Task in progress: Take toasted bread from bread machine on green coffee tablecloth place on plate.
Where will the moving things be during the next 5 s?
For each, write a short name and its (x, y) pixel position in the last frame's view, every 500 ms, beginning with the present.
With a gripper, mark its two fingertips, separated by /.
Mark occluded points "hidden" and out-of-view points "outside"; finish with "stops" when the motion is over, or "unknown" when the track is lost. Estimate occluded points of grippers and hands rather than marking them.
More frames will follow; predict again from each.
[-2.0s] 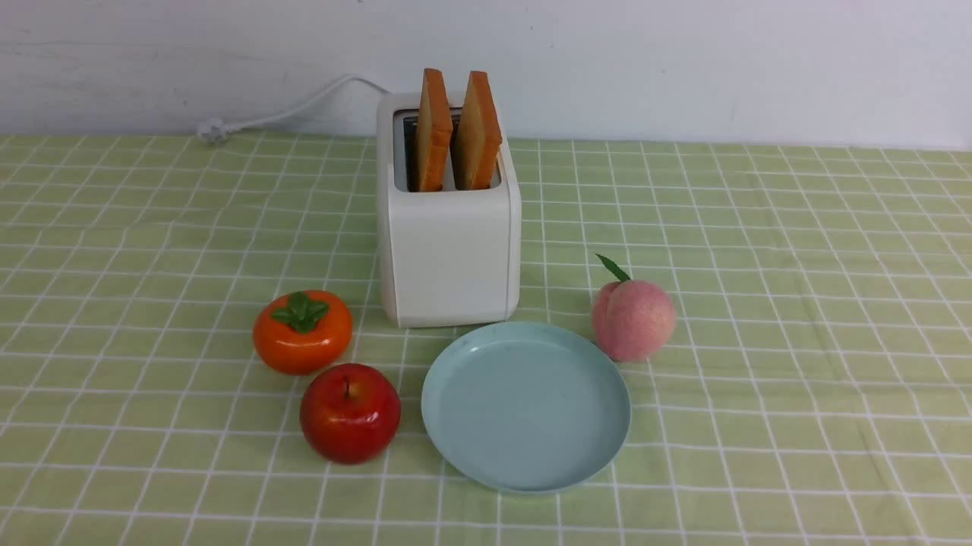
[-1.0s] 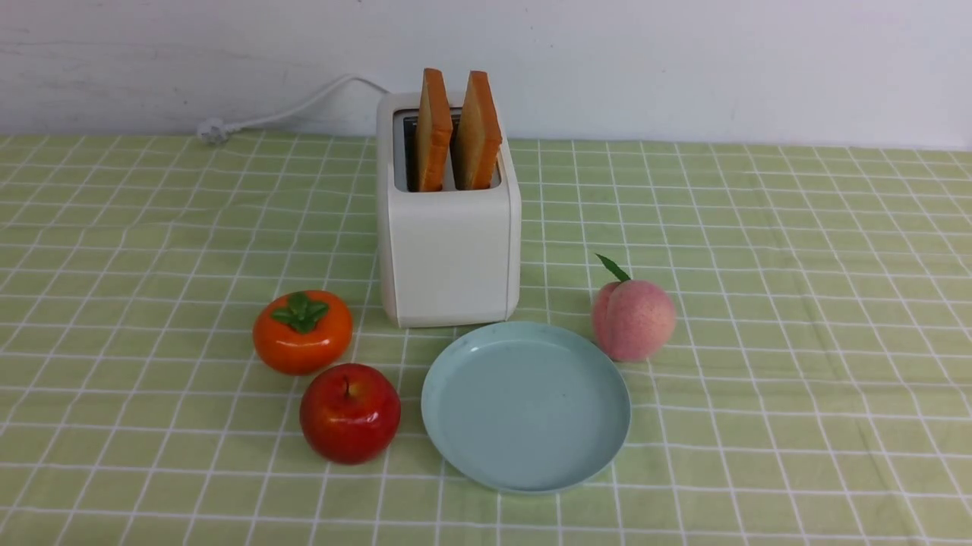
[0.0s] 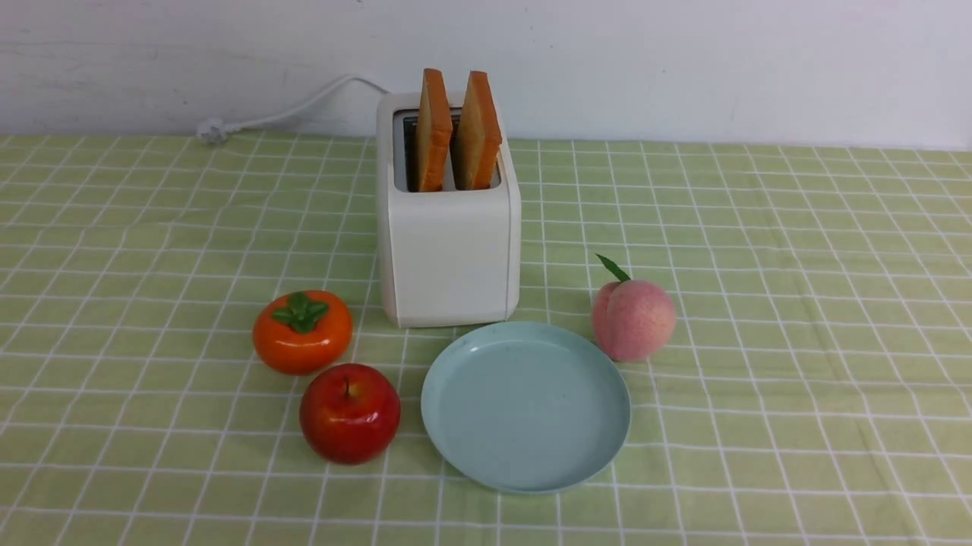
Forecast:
slice of toast: (433, 146) (433, 146) (433, 146) (433, 146) (432, 145) (438, 128) (492, 50) (558, 287) (528, 393) (511, 393) (502, 395)
robot's left gripper: outside (23, 365)/(23, 365) (250, 261)/(250, 261) (395, 145)/(430, 155) (397, 122)/(451, 128) (418, 127)/(432, 128) outside (545, 285)/(559, 287) (532, 367)/(545, 368) (487, 315)/(551, 327) (475, 180)/(505, 190)

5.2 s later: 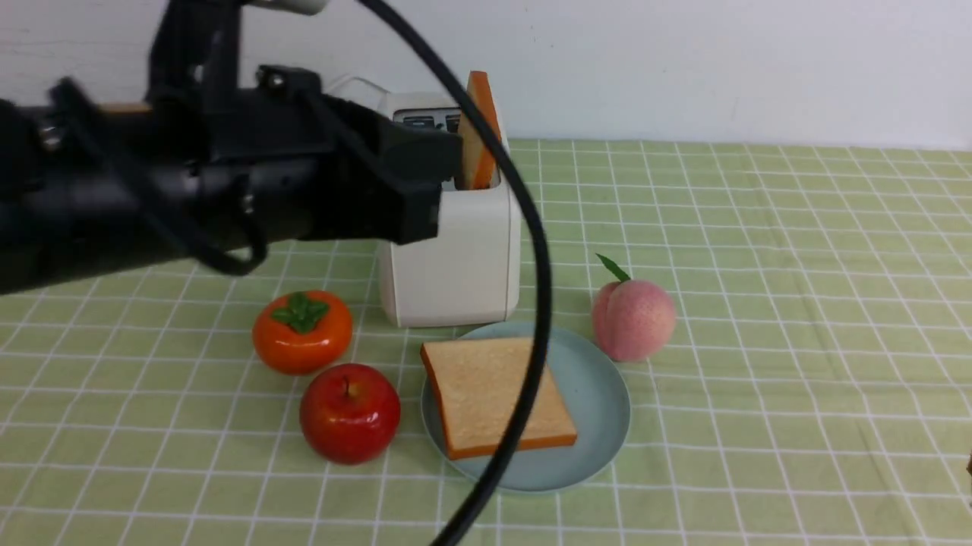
slice of toast: (478, 146) (478, 146) (478, 146) (477, 146) (475, 144) (500, 75) (561, 228) (568, 340) (532, 359) (548, 365) (548, 365)
pink peach with leaf: (633, 318) (633, 318) (633, 318) (633, 318) (633, 318) (633, 318) (633, 318) (633, 318) (633, 318) (636, 303) (644, 294)
robot's left gripper: (445, 151)/(445, 151) (212, 393)/(212, 393) (142, 422)/(142, 422) (137, 416)/(137, 416) (137, 416)/(137, 416) (136, 416)/(137, 416) (136, 416)/(137, 417) (135, 416)/(138, 417) (135, 415)/(139, 418) (135, 415)/(136, 415) (105, 427)/(105, 427)
robot's right gripper: outside (740, 300)/(746, 298) (511, 163)/(551, 157) (468, 116)/(508, 111) (476, 125)/(489, 122) (502, 2)/outside (758, 157)/(769, 154) (538, 277)/(546, 278) (545, 304)/(580, 305) (739, 220)/(758, 213) outside

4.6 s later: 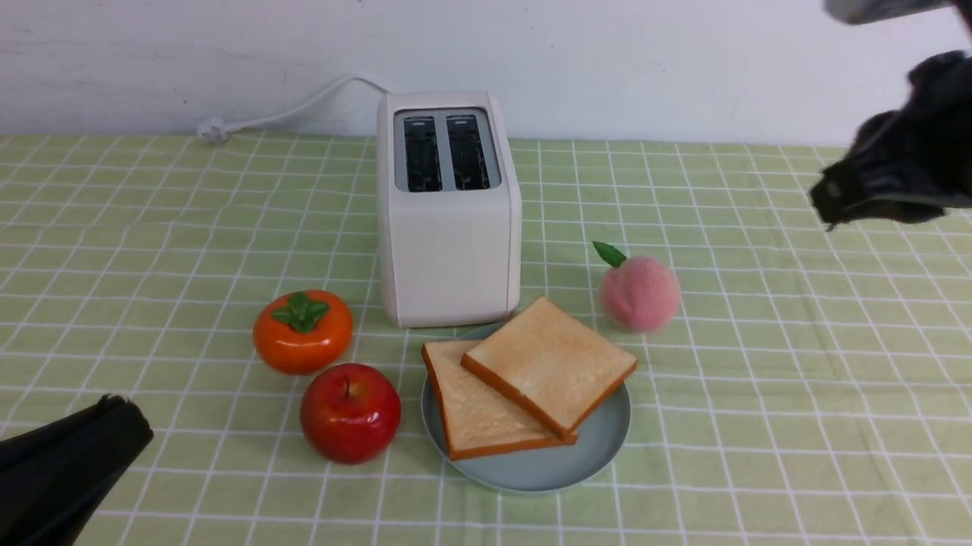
robot's left gripper: (136, 416)/(136, 416) (100, 427)/(100, 427) (99, 427)/(99, 427) (99, 427)/(99, 427) (99, 426)/(100, 427) (99, 426)/(100, 427) (98, 425)/(100, 427) (18, 493)/(18, 493) outside stops
robot's right gripper: (812, 201)/(825, 197) outside outside outside outside stops

